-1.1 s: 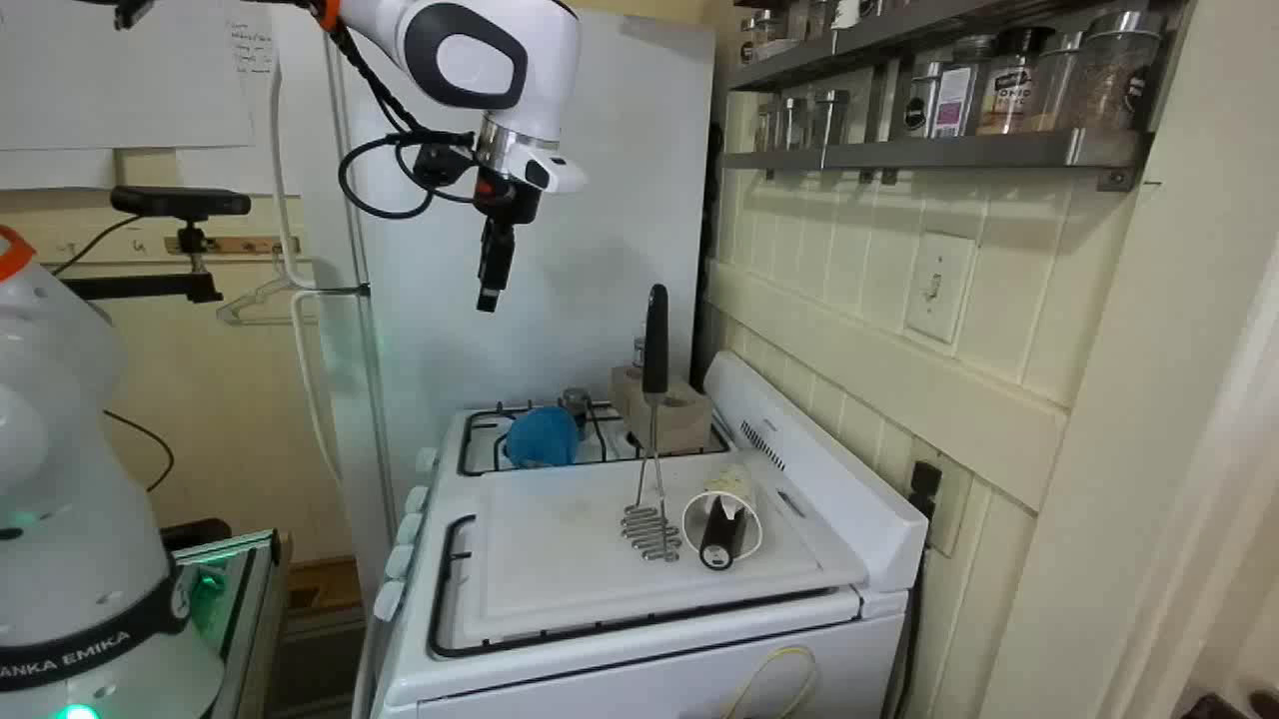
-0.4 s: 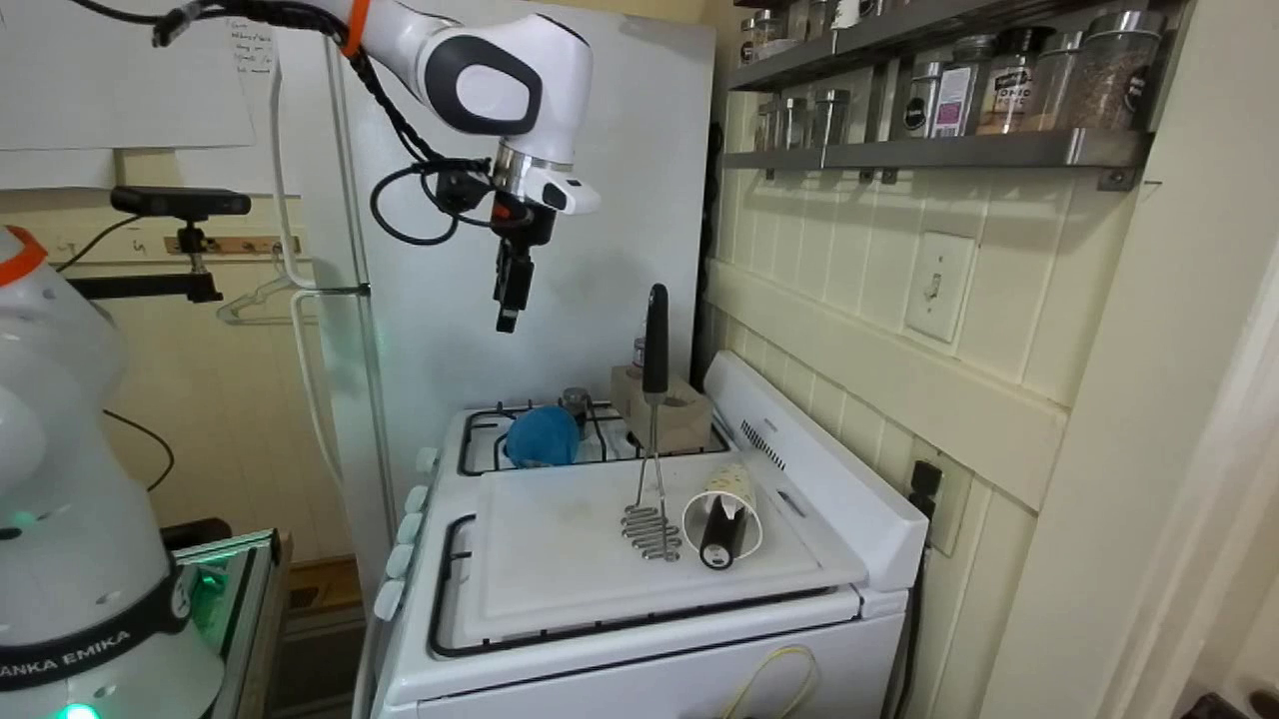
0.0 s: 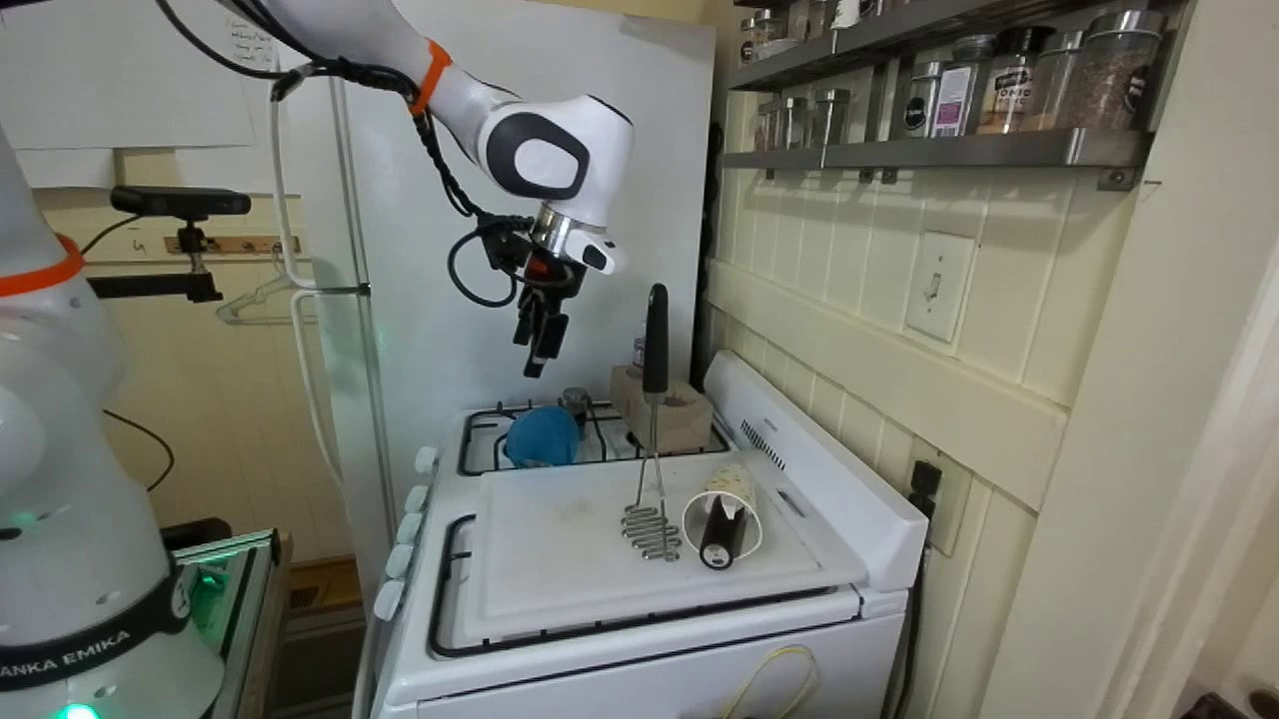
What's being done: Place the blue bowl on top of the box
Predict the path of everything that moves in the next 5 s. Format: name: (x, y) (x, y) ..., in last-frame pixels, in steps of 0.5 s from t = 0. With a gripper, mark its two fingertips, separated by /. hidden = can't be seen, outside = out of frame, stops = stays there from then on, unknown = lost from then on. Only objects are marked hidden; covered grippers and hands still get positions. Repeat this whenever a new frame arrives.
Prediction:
blue bowl: (542, 439) (542, 439) (542, 439) (542, 439) (542, 435) (542, 427) (540, 394) (538, 390) (556, 398) (610, 356) (635, 347)
gripper: (532, 377)/(520, 347) (550, 385)/(536, 355) (550, 410)/(531, 373) (539, 427)/(522, 392) (538, 417)/(531, 404) (539, 395)/(538, 393) (537, 363)/(536, 362) (511, 354)/(510, 353) (534, 370)/(532, 369) (585, 332)/(583, 333) (602, 325)/(600, 325)

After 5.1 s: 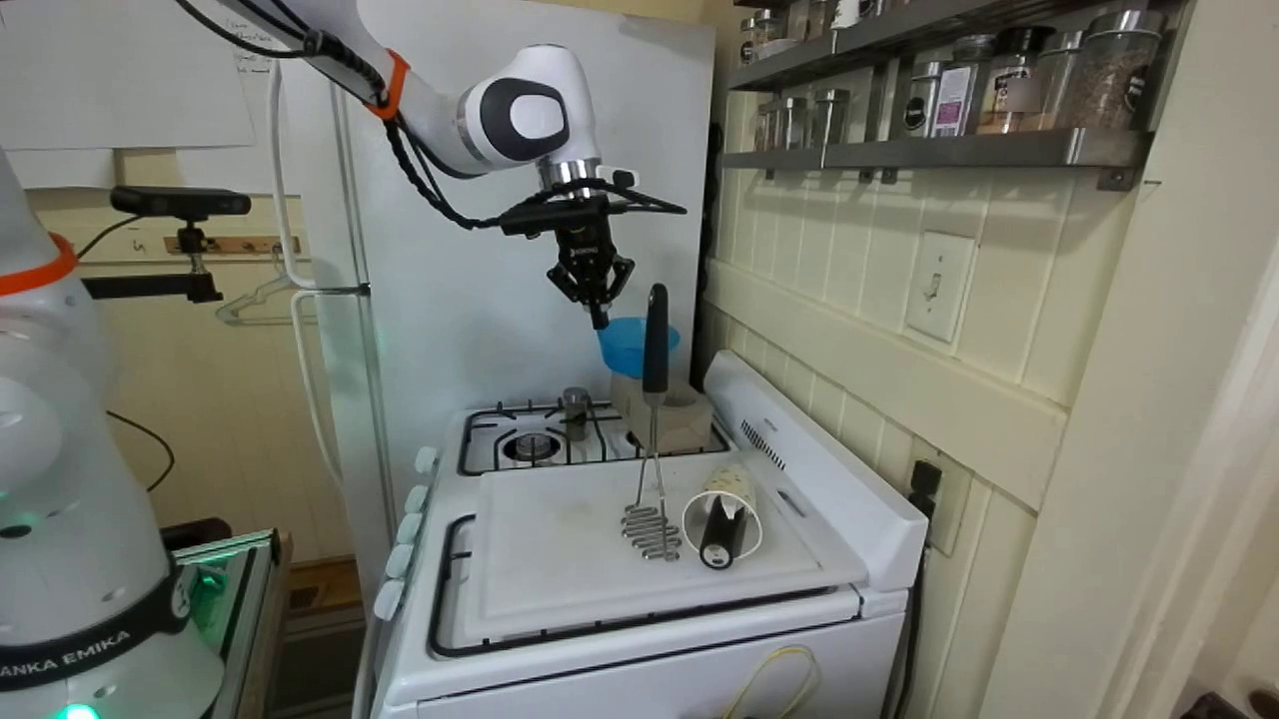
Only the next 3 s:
blue bowl: (637, 347) (649, 352) (671, 354) (673, 361) (674, 369) (675, 376) (675, 380)
gripper: (605, 330)/(603, 330) (613, 331)/(611, 332) (637, 340)/(635, 341) (651, 359)/(649, 359) (644, 359)/(642, 359) stops

